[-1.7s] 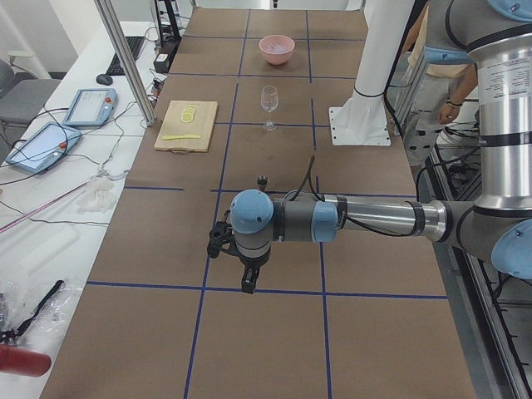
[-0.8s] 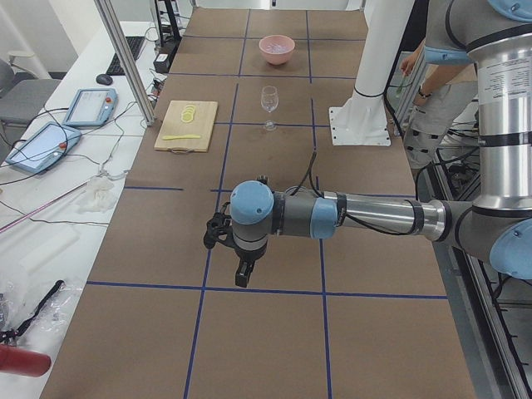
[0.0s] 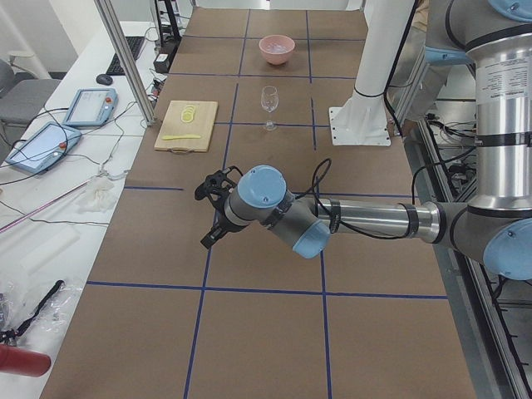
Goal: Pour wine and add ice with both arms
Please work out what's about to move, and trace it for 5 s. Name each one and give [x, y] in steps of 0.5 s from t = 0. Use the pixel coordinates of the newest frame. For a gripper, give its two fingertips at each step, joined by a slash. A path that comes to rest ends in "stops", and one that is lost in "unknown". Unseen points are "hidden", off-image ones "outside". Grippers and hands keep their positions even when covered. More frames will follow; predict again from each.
robot's left gripper: [208, 245]/[231, 223] [208, 209]/[231, 190] [213, 174]/[230, 156] [228, 168]/[241, 151] [243, 176]/[252, 158] [251, 185]/[257, 168] [255, 192]/[261, 175] [259, 199]/[263, 182] [258, 197]/[261, 187] [258, 193]/[259, 188] [258, 190]/[259, 186]

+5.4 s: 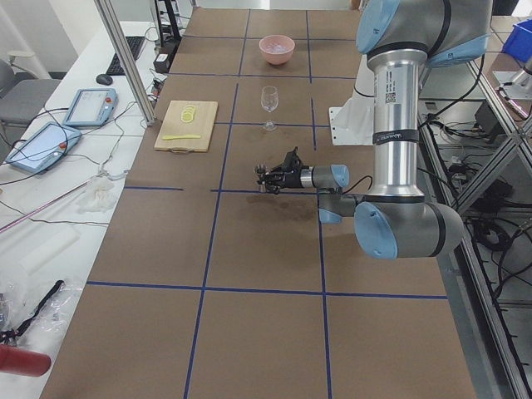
steel jigger: [261, 178] [260, 157] [259, 136] [258, 119] [258, 106] [259, 101] [259, 99] [259, 97] stops
robot's left gripper: [258, 184]/[259, 180] [256, 155]/[259, 152] [255, 135]/[257, 133] [253, 118]/[256, 117] [254, 107]/[257, 107] [255, 102]/[257, 102] [255, 101]/[258, 102] [256, 95]/[258, 98] [256, 93]/[258, 96] [253, 92]/[255, 96] [252, 89]/[253, 93]

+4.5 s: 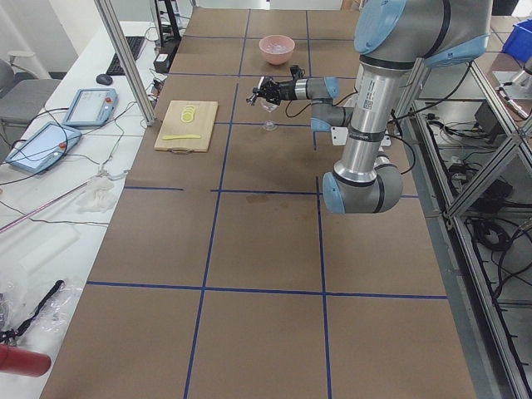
steel jigger: [258, 93] [259, 93] [259, 93] [259, 94] [258, 101] [256, 109] [257, 141] [249, 168] [249, 178] [253, 183] [257, 189]
robot's left gripper: [253, 92]/[255, 96] [252, 89]/[253, 93] [253, 89]/[254, 93] [256, 89]/[257, 93] [257, 93]/[259, 95] [252, 115]/[255, 114] [254, 143]/[257, 141] [245, 172]/[247, 168] [242, 189]/[243, 185] [248, 196]/[249, 192] [253, 195]/[254, 191]

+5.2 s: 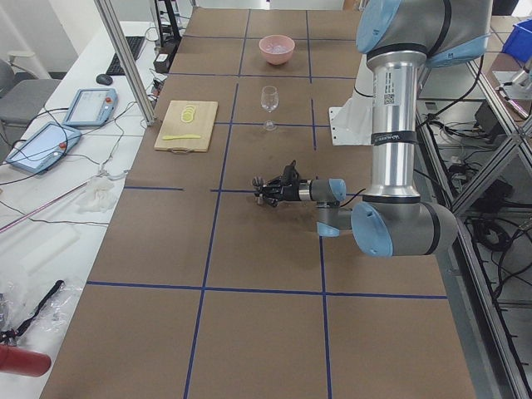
robot's left gripper: [256, 194]/[257, 190] [261, 193]/[262, 190] [261, 192]/[263, 188] [261, 193]/[263, 188] [260, 194]/[264, 185] [258, 192]/[263, 173] [257, 181]/[263, 163] [239, 179]/[251, 164] [201, 193]/[216, 182] [172, 215]/[191, 203] [197, 256]/[210, 234]

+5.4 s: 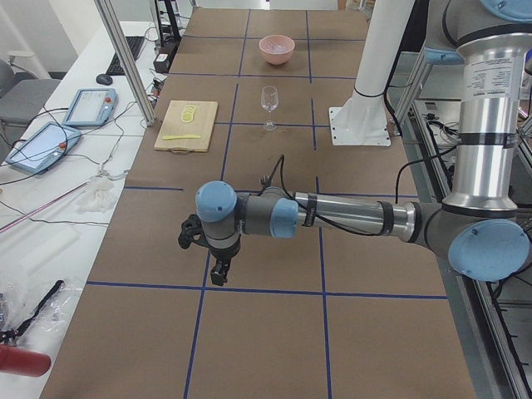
clear ice cube: [278, 50] [278, 50] [278, 50] [278, 50] [278, 50] [278, 50] [278, 49] [278, 47] [275, 47] [268, 53] [267, 65]
robot's left gripper: [223, 280]/[234, 252] [232, 284]/[245, 256] [229, 280]/[243, 252] [228, 280]/[243, 252] [227, 279]/[242, 252] [226, 279]/[241, 252] [226, 279]/[241, 252] [226, 279]/[241, 252] [229, 282]/[244, 254] [231, 285]/[245, 257] [234, 287]/[248, 259]
robot's right gripper: [268, 3]/outside [265, 9]/[265, 4] [266, 28]/[267, 22] [271, 40]/[273, 34] [274, 48]/[275, 42] [276, 50]/[277, 45] [277, 50]/[277, 47] [277, 48]/[277, 46] [272, 47]/[272, 46] [265, 51]/[265, 50] [265, 58]/[265, 56]

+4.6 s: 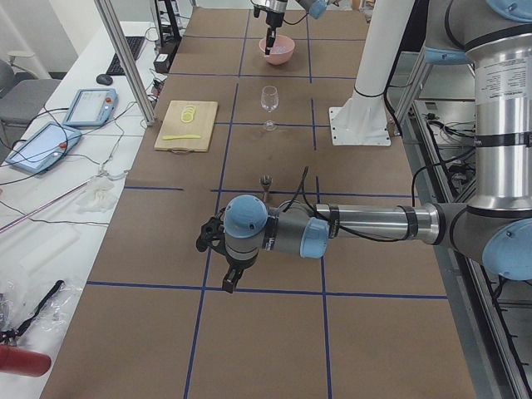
clear ice cube: [267, 55] [267, 67] [268, 80] [268, 84] [270, 85] [271, 86] [271, 92] [270, 100] [269, 106] stops
robot's left gripper: [232, 285]/[246, 257] [235, 288]/[248, 260] [239, 291]/[252, 262] [241, 292]/[254, 263] [241, 292]/[255, 264] [241, 292]/[254, 263] [241, 293]/[254, 264] [242, 293]/[255, 265] [243, 294]/[256, 265] [246, 295]/[258, 266] [251, 297]/[262, 268]
robot's right gripper: [264, 52]/[264, 51] [265, 60]/[266, 58] [262, 77]/[262, 75] [260, 84]/[261, 82] [262, 85]/[263, 82] [265, 86]/[266, 76] [257, 69]/[257, 59] [249, 41]/[245, 32] [267, 22]/[263, 15] [279, 14]/[278, 7] [278, 5]/outside

